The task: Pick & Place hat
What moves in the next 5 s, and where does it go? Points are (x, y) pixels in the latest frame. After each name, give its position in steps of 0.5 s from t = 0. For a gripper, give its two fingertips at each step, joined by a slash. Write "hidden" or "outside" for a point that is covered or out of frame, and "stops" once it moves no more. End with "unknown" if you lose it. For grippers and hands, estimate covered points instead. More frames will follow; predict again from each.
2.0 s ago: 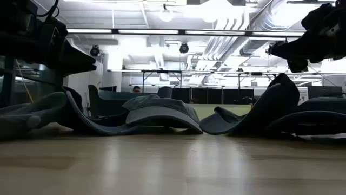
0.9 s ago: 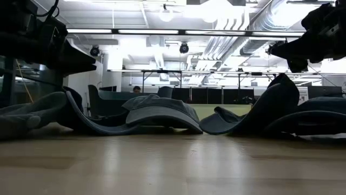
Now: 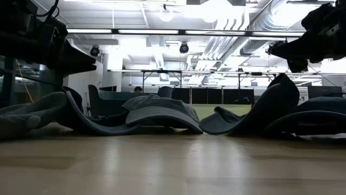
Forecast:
robot's left gripper: (97, 69)/(97, 62) (97, 68)/(97, 61) (97, 66)/(94, 59) (98, 64)/(99, 50) (98, 76)/(100, 60) (107, 73)/(110, 58) (117, 94)/(122, 85) (125, 94)/(129, 89) (126, 103)/(131, 99) (128, 105)/(134, 102) (132, 104)/(138, 99)

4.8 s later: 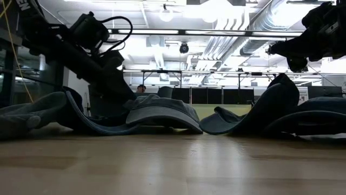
gray baseball cap: (162, 113) (162, 113) (171, 110) (171, 97) (169, 82) (175, 61) (192, 37) (204, 32) (205, 34) stops
blue denim baseball cap: (255, 110) (255, 110) (261, 110) (263, 111) stops
robot's left gripper: (132, 103)/(138, 98) (133, 109)/(137, 102) (145, 99)/(146, 97) (149, 89)/(149, 89) (144, 69)/(144, 69) (165, 25)/(165, 24) (177, 2)/(177, 1) outside (190, 2)/(190, 2) stops
robot's right gripper: (272, 49)/(272, 49) (272, 49)/(271, 49) (272, 49)/(271, 49) (272, 49)/(271, 49) (270, 50)/(270, 50) (269, 45)/(269, 45) (266, 30)/(266, 30) (246, 26)/(246, 26) (235, 18)/(234, 34) (229, 27)/(230, 47) (227, 26)/(225, 44)

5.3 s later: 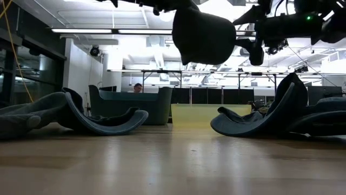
gray baseball cap: (203, 36) (203, 36) (203, 40) (202, 37) (202, 42) (201, 53) (198, 59) (199, 73) (200, 88) (201, 101) (205, 107)
robot's left gripper: (190, 3)/(190, 3) (193, 3)/(193, 3) (194, 8)/(194, 7) (193, 11)/(194, 11) (193, 10)/(196, 3) (171, 1)/outside (153, 8)/outside (153, 8)/outside (151, 13)/(156, 0) stops
robot's right gripper: (230, 25)/(227, 42) (227, 28)/(225, 42) (224, 34)/(224, 42) (224, 36)/(224, 37) (224, 38)/(224, 38) (224, 40)/(224, 41) (217, 37)/(218, 37) (209, 43)/(210, 44) (204, 71)/(204, 71) (207, 83)/(208, 83) (220, 98)/(220, 98)

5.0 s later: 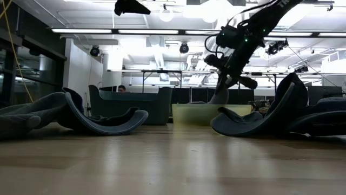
gray baseball cap: (205, 107) (206, 107) (207, 107) (208, 109) (209, 113) stops
robot's left gripper: (151, 13)/outside (151, 13)/outside (150, 15)/(156, 1) (149, 17)/(155, 3) (149, 17)/(155, 3) (150, 16)/(155, 1) (134, 33)/(141, 21) (91, 46)/(99, 33) (42, 58)/(20, 33) outside outside
robot's right gripper: (220, 98)/(220, 98) (215, 96)/(215, 97) (213, 95)/(221, 99) (217, 83)/(226, 86) (211, 75)/(212, 75) (202, 69)/(202, 69) (210, 39)/(210, 39) (239, 29)/(239, 29) (239, 25)/(239, 25) stops

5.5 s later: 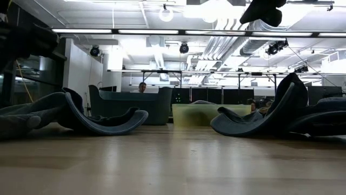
gray baseball cap: (28, 116) (28, 116) (31, 117) (30, 120) (43, 54) (74, 24) (118, 20) (161, 16) (180, 12) (182, 8) (183, 6)
blue denim baseball cap: (98, 114) (98, 114) (102, 114) (102, 114) (104, 115) stops
robot's right gripper: (240, 23)/(240, 23) (240, 23)/(240, 23) (240, 23)/(240, 23) (240, 22)/(240, 22) (240, 17)/(240, 18) (240, 15)/(240, 15) (236, 11)/(236, 11) (239, 9)/(239, 9) (235, 8)/(235, 8) (218, 2)/(220, 6) outside/(204, 8)

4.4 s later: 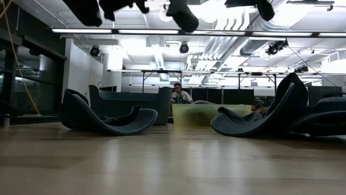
gray baseball cap: (182, 9) (183, 7) (184, 5) (187, 2) (191, 2) (195, 2) (194, 4) (194, 6) (196, 13) (201, 27) (204, 40)
robot's left gripper: outside outside outside outside outside outside outside outside (174, 14)/outside (164, 23)/(164, 8) (161, 17)/outside
robot's right gripper: (223, 5)/(224, 7) outside/(205, 5) outside/(206, 10) outside/(194, 6) outside outside outside (202, 2)/(202, 2) (209, 4)/(209, 5) (214, 13)/(215, 13) (212, 35)/(212, 35)

